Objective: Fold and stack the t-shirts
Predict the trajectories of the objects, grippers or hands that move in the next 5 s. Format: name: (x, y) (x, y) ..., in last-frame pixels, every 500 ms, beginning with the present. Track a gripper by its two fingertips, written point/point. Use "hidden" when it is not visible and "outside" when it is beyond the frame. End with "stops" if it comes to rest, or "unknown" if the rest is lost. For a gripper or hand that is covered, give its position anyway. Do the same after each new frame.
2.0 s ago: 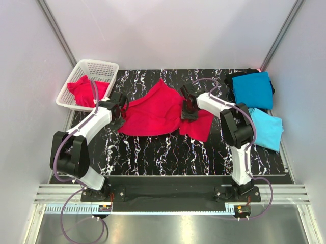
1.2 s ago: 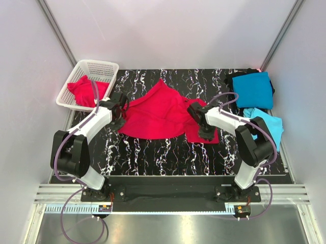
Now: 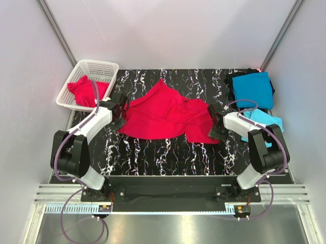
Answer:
red t-shirt: (168, 116) (168, 116) (168, 116) (168, 115) (166, 113) (169, 114) (174, 118) (162, 121) (170, 96) (185, 108) (175, 143)
left gripper: (116, 130)/(118, 129) (116, 130)/(118, 129) (116, 130)/(118, 129) (116, 128)/(118, 127) (114, 120)/(116, 118) (107, 107)/(109, 105) (105, 92)/(106, 90) (113, 78)/(115, 77) (110, 77)/(112, 75) (89, 91)/(91, 89) (113, 97)/(115, 96)
right gripper: (210, 138)/(222, 142) (211, 139)/(218, 142) (213, 136)/(215, 138) (217, 127)/(218, 128) (225, 112)/(226, 114) (237, 100)/(239, 103) (241, 84)/(242, 87) (223, 70)/(225, 73) (232, 57)/(234, 59) (275, 75)/(277, 78) (223, 77)/(225, 79)

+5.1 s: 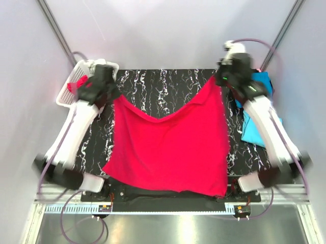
red t-shirt: (173, 148) (171, 130) (167, 109) (167, 107) (167, 106) (167, 106) (167, 106) (167, 106) (168, 106) stops
left gripper: (117, 98)/(119, 97) (128, 94)/(131, 94) (115, 88)/(122, 84) (113, 98)/(131, 89) (115, 126)/(137, 115) (121, 134)/(145, 125) (121, 136)/(145, 126) (120, 135)/(144, 125) (120, 135)/(143, 125) (120, 135)/(143, 125) (123, 128)/(147, 119)
right gripper: (214, 77)/(216, 79) (199, 82)/(204, 83) (199, 74)/(213, 77) (196, 91)/(214, 92) (199, 121)/(217, 124) (203, 138)/(221, 144) (203, 144)/(218, 150) (204, 143)/(212, 147) (206, 140)/(214, 144) (209, 135)/(225, 142) (203, 130)/(220, 133)

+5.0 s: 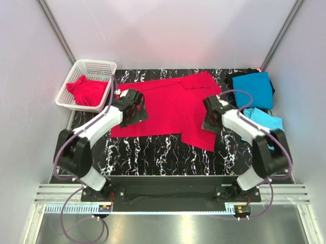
red t-shirt: (169, 108) (169, 108) (169, 108) (171, 112) (172, 118) (172, 123) stops
left gripper: (123, 127)/(148, 118) (120, 115)/(141, 107) (120, 123)/(140, 117) (119, 128)/(139, 121) (120, 136)/(140, 128) (120, 140)/(141, 131) (119, 118)/(141, 109) (119, 112)/(137, 103) (120, 111)/(137, 102) (120, 111)/(136, 102) (121, 113)/(136, 105)
right gripper: (203, 129)/(220, 133) (198, 109)/(218, 110) (199, 117)/(218, 118) (202, 126)/(219, 128) (207, 133)/(224, 135) (208, 132)/(226, 134) (204, 101)/(223, 105) (207, 94)/(223, 99) (207, 87)/(219, 93) (207, 90)/(216, 94) (208, 94)/(216, 96)

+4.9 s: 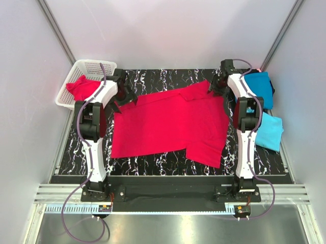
right gripper: (208, 94)/(216, 96) (208, 96)/(214, 98) (208, 95)/(212, 97) (210, 95)/(213, 96) (210, 94)/(213, 94) (210, 93)/(214, 94) (210, 94)/(213, 94) (210, 95)/(213, 95) (210, 95)/(212, 95) (210, 90)/(212, 90) (211, 90)/(213, 90)

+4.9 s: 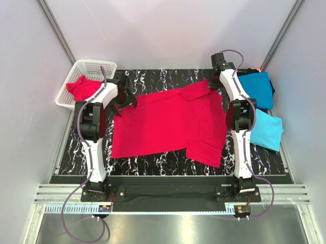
left gripper: (121, 116)/(136, 108) (116, 112)/(128, 107) (115, 113)/(125, 109) (115, 112)/(123, 109) (115, 110)/(122, 107) (115, 110)/(120, 108) (116, 110)/(118, 109) (116, 108)/(118, 107) (114, 104)/(116, 104) (114, 106)/(116, 105) (115, 108)/(117, 107)
right gripper: (211, 90)/(213, 90) (210, 92)/(212, 92) (210, 93)/(212, 93) (209, 94)/(212, 94) (210, 93)/(212, 93) (210, 94)/(212, 94) (210, 95)/(212, 95) (210, 95)/(212, 95) (210, 95)/(212, 95) (212, 98)/(214, 98) (216, 96)/(218, 96)

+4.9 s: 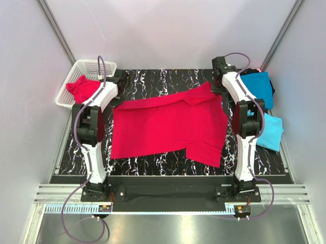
left gripper: (115, 107)/(117, 107) (117, 113)/(119, 112) (118, 117)/(121, 116) (118, 121)/(124, 119) (119, 124)/(127, 122) (125, 125)/(135, 123) (130, 126)/(142, 123) (130, 126)/(142, 123) (130, 126)/(142, 123) (130, 123)/(142, 121) (129, 121)/(142, 118)
right gripper: (216, 95)/(218, 95) (218, 102)/(221, 102) (218, 106)/(222, 106) (215, 107)/(223, 107) (212, 108)/(223, 109) (204, 114)/(215, 114) (196, 119)/(207, 118) (197, 116)/(204, 115) (193, 116)/(201, 116) (193, 112)/(202, 112) (193, 107)/(203, 107)

